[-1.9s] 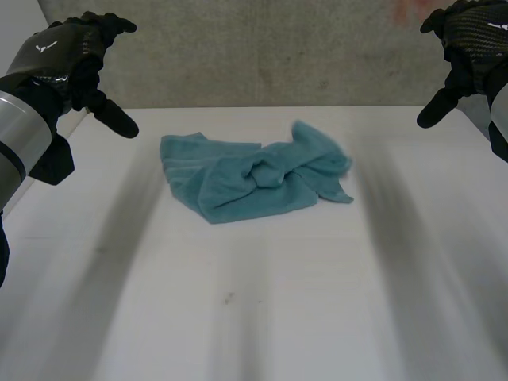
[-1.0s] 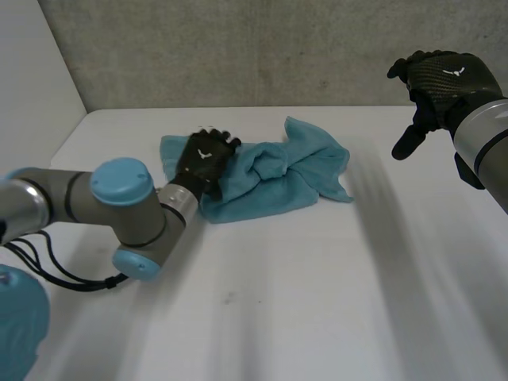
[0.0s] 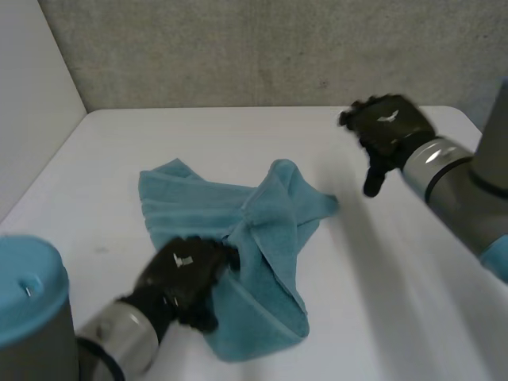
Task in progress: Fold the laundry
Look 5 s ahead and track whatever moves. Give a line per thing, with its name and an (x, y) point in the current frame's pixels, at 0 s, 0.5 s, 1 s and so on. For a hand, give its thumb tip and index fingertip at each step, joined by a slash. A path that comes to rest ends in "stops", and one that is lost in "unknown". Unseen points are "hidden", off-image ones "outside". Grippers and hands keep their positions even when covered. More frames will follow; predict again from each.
teal towel: (237, 246) (237, 246) (231, 234) (264, 218) (282, 213) (299, 207) (276, 80) (261, 169) (274, 212) (278, 216) (278, 217)
left robot hand: (211, 326)/(236, 260) (148, 242)/(171, 179) (177, 241)/(213, 179) (217, 263)/(264, 221) (223, 248)/(260, 212) (228, 234)/(256, 203) outside (168, 268)/(184, 237) (175, 256)/(204, 190) (162, 234)/(195, 178) (154, 220)/(186, 182)
right robot hand: (370, 192)/(341, 121) (256, 225)/(229, 206) (282, 165)/(267, 144) (413, 133)/(397, 99) (437, 129)/(422, 96) (460, 125)/(448, 93) outside (432, 173)/(424, 141) (449, 180)/(440, 151) (447, 192)/(437, 162) (442, 202)/(431, 172)

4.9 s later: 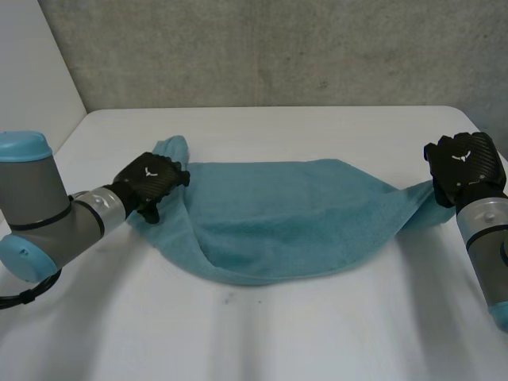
teal towel: (278, 217) (278, 217) (280, 216) (277, 219) (276, 185) (269, 123) (260, 144) (263, 200) (264, 215) (267, 206) (273, 206)
left robot hand: (154, 220)/(187, 181) (156, 221)/(186, 187) (153, 201)/(174, 177) (94, 194)/(111, 174) (63, 138)/(76, 121) (85, 107)/(93, 90) (92, 176)/(101, 157) (83, 206)/(94, 188) (98, 191)/(109, 173) (125, 174)/(136, 133) (125, 194)/(144, 128)
right robot hand: (442, 202)/(431, 171) (440, 206)/(429, 175) (447, 195)/(437, 166) (471, 202)/(451, 170) (482, 138)/(464, 110) (452, 104)/(440, 79) (420, 180)/(403, 149) (440, 208)/(417, 176) (432, 190)/(416, 164) (412, 175)/(403, 146) (447, 196)/(437, 141)

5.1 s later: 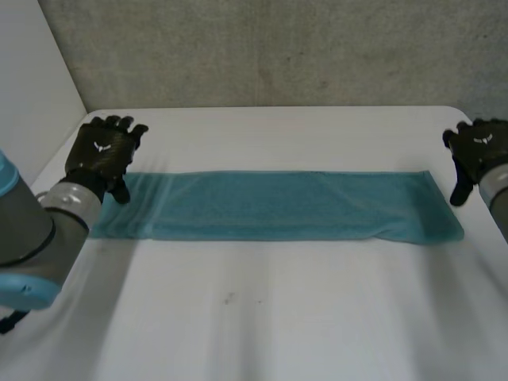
teal towel: (274, 206) (274, 206) (279, 206) (349, 225) (287, 218) (285, 219) (284, 219) (282, 219) (299, 224) (317, 230) (319, 233)
left robot hand: (124, 199)/(145, 129) (141, 223)/(151, 148) (143, 228)/(152, 152) (141, 227)/(152, 150) (136, 221)/(146, 144) (161, 228)/(174, 162) (185, 234)/(202, 181) (209, 240)/(229, 200) (190, 233)/(210, 176) (171, 225)/(191, 152) (186, 234)/(205, 155)
right robot hand: (456, 202)/(446, 140) (447, 239)/(437, 198) (460, 230)/(457, 211) outside (213, 229)/(190, 198) (266, 244)/(246, 205) (319, 260)/(302, 212) (371, 275)/(358, 218) (386, 242)/(372, 194) (401, 209)/(386, 170) (389, 208)/(374, 167)

